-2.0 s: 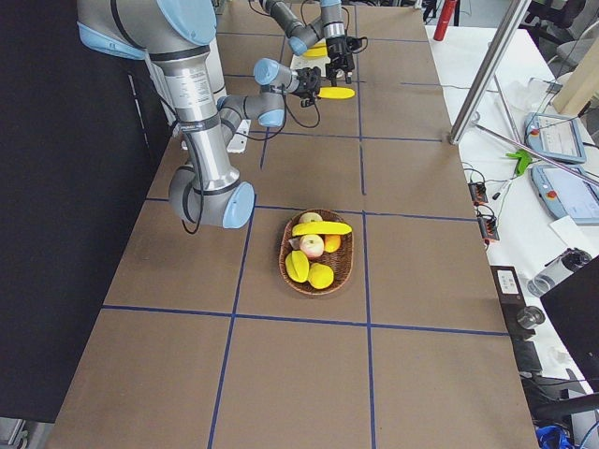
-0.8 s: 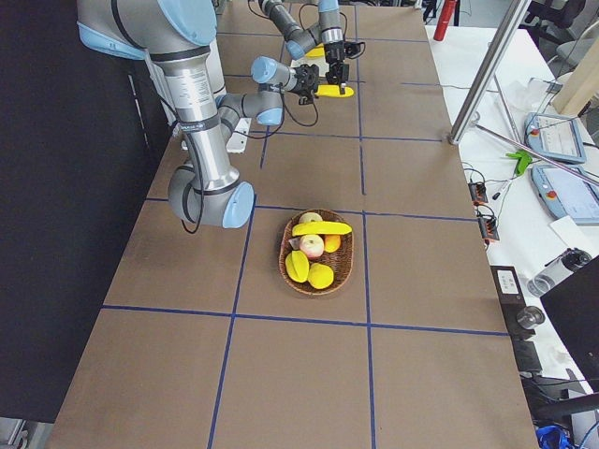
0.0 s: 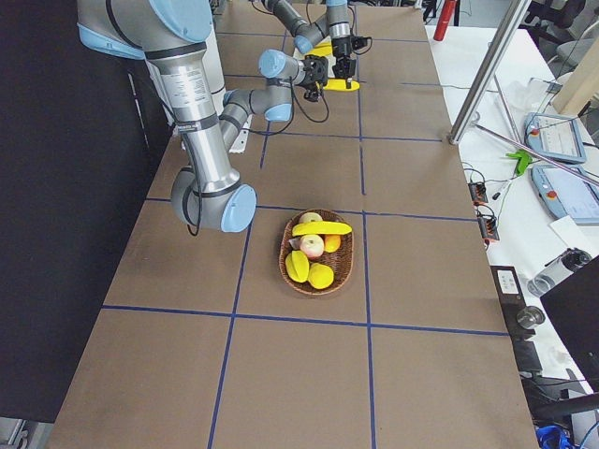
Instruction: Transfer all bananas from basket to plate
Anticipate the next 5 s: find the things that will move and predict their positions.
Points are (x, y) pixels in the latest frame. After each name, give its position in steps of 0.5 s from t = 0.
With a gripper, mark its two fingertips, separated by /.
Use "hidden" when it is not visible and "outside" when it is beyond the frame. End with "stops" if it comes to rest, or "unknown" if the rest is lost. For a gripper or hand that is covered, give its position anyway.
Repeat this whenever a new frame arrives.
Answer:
yellow banana: (339, 85) (331, 68) (324, 52) (320, 52) (320, 54) (320, 56) stops
robot's left gripper: (344, 90)/(349, 89) (344, 68)/(347, 68) (330, 57)/(332, 58) (327, 54)/(328, 56) stops
robot's right gripper: (324, 70)/(324, 95) (341, 88)/(340, 115) (351, 129)/(352, 156) (353, 147)/(356, 173) (352, 155)/(354, 182) (345, 184)/(348, 211) (337, 206)/(339, 233) (323, 215)/(325, 241) (314, 212)/(316, 237) (311, 213)/(313, 236) (308, 221)/(309, 233)

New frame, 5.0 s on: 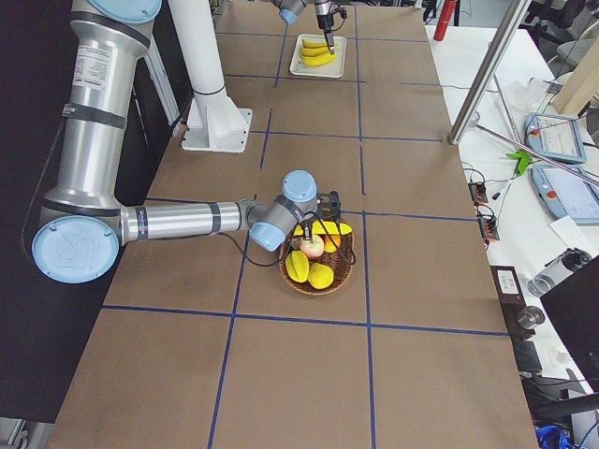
yellow banana: (322, 228) (329, 207) (335, 186) (337, 148) (335, 107) (325, 102) (319, 98) (319, 98) (322, 96) (325, 94) (324, 83)
robot's left gripper: (330, 51)/(332, 56) (331, 54)/(333, 58) (332, 55)/(335, 59) (336, 64)/(343, 65) (338, 71)/(348, 66) (327, 85)/(336, 80) (323, 99)/(332, 94) (319, 107)/(324, 104) (321, 106)/(324, 105) (326, 105)/(329, 103) (339, 86)/(341, 85)
robot's right gripper: (307, 222)/(308, 233) (309, 218)/(310, 227) (314, 188)/(315, 198) (336, 125)/(335, 135) (317, 101)/(316, 110) (303, 98)/(304, 106) (302, 95)/(302, 104) (302, 96)/(302, 104) (302, 92)/(303, 106) (302, 85)/(303, 107) (308, 90)/(309, 113)

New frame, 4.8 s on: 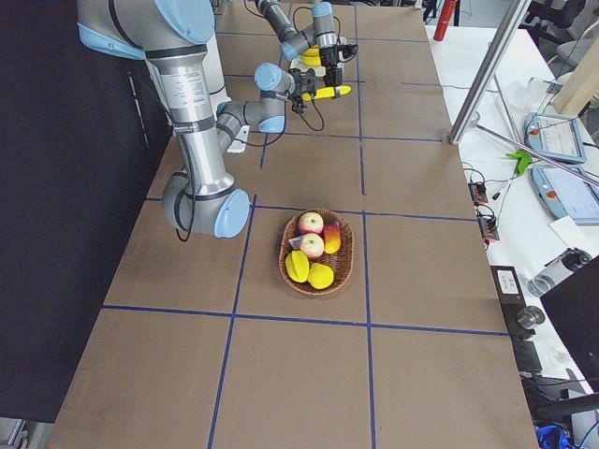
yellow banana: (327, 93) (322, 73) (317, 54) (318, 56) (322, 64) (325, 70) stops
robot's left gripper: (336, 99)/(339, 98) (334, 71)/(336, 71) (321, 56)/(323, 57) (323, 51)/(325, 53) (326, 50)/(329, 53) (328, 47)/(333, 53) (334, 38)/(338, 44) (343, 8)/(342, 16) outside outside outside
robot's right gripper: (304, 83)/(306, 107) (318, 99)/(318, 123) (339, 117)/(339, 141) (346, 139)/(348, 163) (345, 148)/(348, 172) (344, 161)/(348, 184) (342, 181)/(348, 204) (342, 234)/(352, 261) (328, 288)/(337, 321) (320, 300)/(325, 336) (320, 302)/(321, 338)

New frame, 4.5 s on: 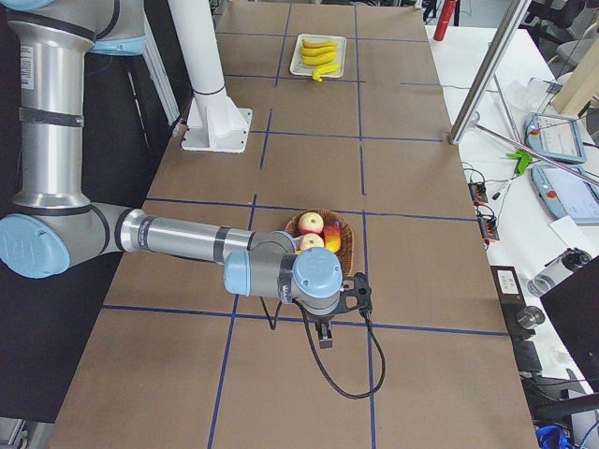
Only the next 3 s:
robot's right gripper: (320, 300)/(325, 336) (320, 302)/(322, 338) (326, 291)/(326, 326) (327, 284)/(326, 318) stops

